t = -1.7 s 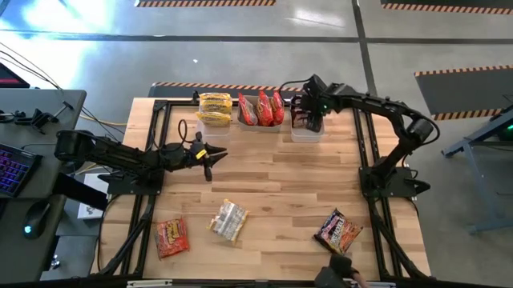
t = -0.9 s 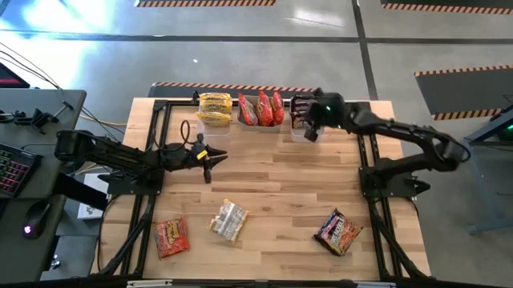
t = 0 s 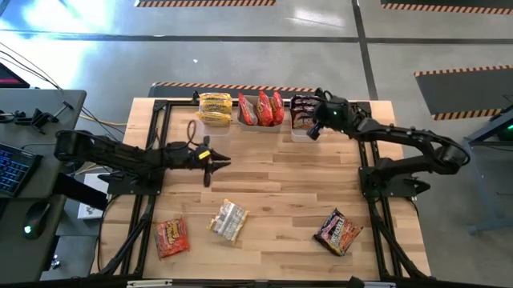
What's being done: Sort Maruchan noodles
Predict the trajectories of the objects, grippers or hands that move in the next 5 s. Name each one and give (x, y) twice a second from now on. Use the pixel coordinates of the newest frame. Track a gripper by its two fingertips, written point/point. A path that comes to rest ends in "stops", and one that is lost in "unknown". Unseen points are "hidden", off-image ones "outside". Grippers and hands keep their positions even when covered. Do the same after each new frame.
red noodle packet: (172, 238) (172, 238) (172, 238) (177, 235) (191, 229) (206, 215) (224, 191) (232, 179) (234, 178) (234, 178) (236, 172)
yellow and white noodle packet: (228, 220) (228, 220) (228, 220) (229, 220) (229, 220) (234, 219) (242, 218) stops
robot's left gripper: (231, 159)/(231, 162) (206, 197)/(206, 200) (180, 212)/(183, 220) (179, 221)/(179, 227) (187, 221)/(187, 221) (205, 200)/(205, 200) (222, 176)/(222, 176) (227, 169)/(227, 169) (230, 169)/(230, 169) stops
robot's right gripper: (308, 113)/(308, 113) (294, 129)/(294, 129) (291, 138)/(291, 138) (290, 142)/(290, 142) (290, 143)/(290, 143) (280, 156)/(280, 156) (251, 176)/(253, 167) (233, 184)/(235, 172) (232, 185)/(234, 173) (232, 182)/(232, 176) (234, 181)/(234, 176)

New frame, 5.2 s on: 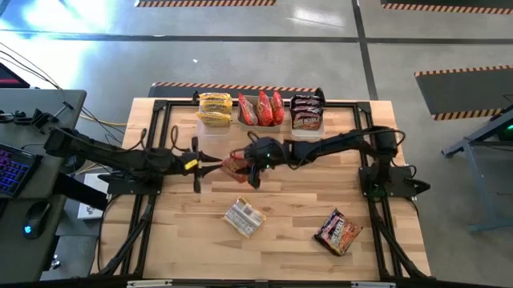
red noodle packet: (238, 167) (241, 147) (244, 126) (248, 106) (246, 106) (245, 107) stops
robot's left gripper: (223, 161)/(223, 165) (219, 159)/(219, 163) (219, 157)/(219, 161) (219, 157)/(219, 161) (219, 158)/(219, 161) (219, 158)/(219, 161) (219, 158)/(219, 161) (219, 158)/(219, 161) (221, 160)/(221, 164) (224, 174)/(223, 177) (221, 200)/(219, 204)
robot's right gripper: (236, 171)/(237, 166) (250, 116)/(254, 114) (257, 106)/(261, 104) (254, 109)/(259, 108) (253, 104)/(262, 99) (257, 107)/(258, 106) (255, 109)/(256, 109) (253, 102)/(253, 102) (251, 96)/(251, 96) (239, 111)/(239, 111) (269, 132)/(269, 132)

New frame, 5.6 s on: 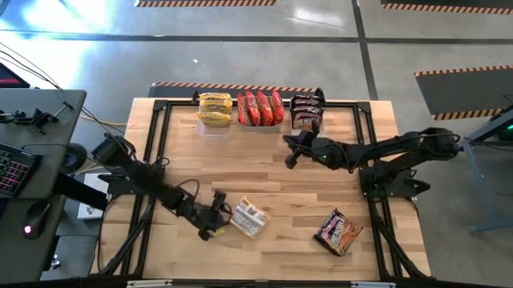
yellow and white noodle packet: (249, 217) (253, 214) (258, 209) (260, 205) (261, 203) (261, 201) (260, 203) (259, 207) (257, 206) (254, 204) (251, 202)
robot's left gripper: (232, 215)/(229, 223) (236, 212)/(236, 212) (245, 202)/(245, 202) (248, 196)/(248, 196) (248, 197)/(248, 197) (247, 199)/(247, 199) (248, 201)/(248, 201) (248, 202)/(248, 202) (241, 202)/(240, 205) (238, 205)/(236, 218) (248, 198)/(246, 214)
robot's right gripper: (283, 136)/(283, 136) (280, 146)/(280, 146) (276, 174)/(277, 170) (254, 205)/(259, 191) (256, 208)/(263, 195) (269, 213)/(274, 199) (263, 212)/(270, 199) (259, 213)/(263, 203) (260, 212)/(261, 207) (253, 206)/(254, 201) (253, 205)/(253, 201)

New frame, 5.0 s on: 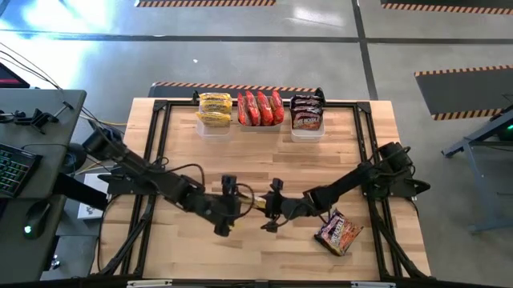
yellow and white noodle packet: (251, 202) (252, 203) (252, 204) (237, 190) (222, 164) (215, 127) stops
robot's left gripper: (248, 198)/(246, 214) (251, 196)/(248, 210) (251, 200)/(249, 208) (242, 193)/(241, 199) (218, 157)/(218, 162) (215, 121)/(215, 126) (215, 118)/(215, 122) (214, 113)/(215, 121) (214, 116)/(215, 123) (214, 111)/(216, 119) (234, 150)/(234, 154)
robot's right gripper: (253, 205)/(253, 201) (251, 205)/(252, 200) (251, 206)/(252, 201) (254, 211)/(255, 199) (263, 207)/(264, 201) (262, 203)/(262, 202) (262, 202)/(262, 202) (262, 203)/(262, 202) (262, 204)/(262, 203) (266, 204)/(267, 203) (296, 216)/(296, 216)

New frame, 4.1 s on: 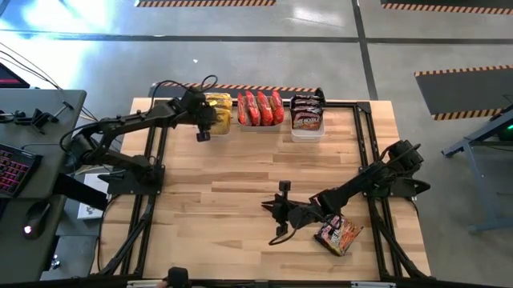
black and orange noodle packet: (338, 232) (338, 232) (338, 231) (337, 231) (328, 216) (326, 213) (308, 210) (287, 207) (283, 207) (276, 206) (275, 205)
robot's left gripper: (214, 116)/(215, 123) (217, 115)/(220, 122) (235, 159)/(234, 161) (239, 188)/(239, 188) (261, 202)/(260, 207) (271, 205)/(269, 211) (268, 208)/(267, 211) (269, 201)/(269, 205) (263, 198)/(262, 202) (261, 199)/(260, 201) (259, 187)/(257, 195)
robot's right gripper: (262, 205)/(262, 204) (270, 205)/(270, 205) (308, 222)/(308, 222) (355, 247)/(355, 247) (327, 235)/(327, 235) (345, 219)/(345, 219) (325, 210)/(325, 210) (303, 213)/(303, 213) (295, 213)/(295, 213) (285, 214)/(285, 214) (283, 213)/(283, 213)

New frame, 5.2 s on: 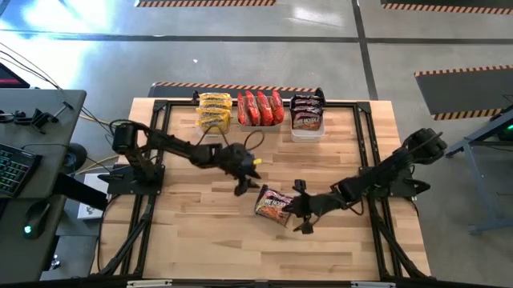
robot's left gripper: (260, 180)/(259, 189) (266, 180)/(263, 189) (267, 187)/(263, 195) (266, 189)/(266, 191) (270, 187)/(270, 187) (262, 179)/(263, 184) (268, 182)/(268, 187) (271, 188)/(271, 188) (274, 185)/(274, 185) stops
robot's right gripper: (282, 211)/(282, 211) (280, 206)/(280, 206) (279, 205)/(279, 205) (280, 199)/(281, 192) (282, 198)/(285, 190) (282, 194)/(284, 186) (282, 194)/(284, 186) (284, 196)/(287, 188) (283, 202)/(284, 194) stops

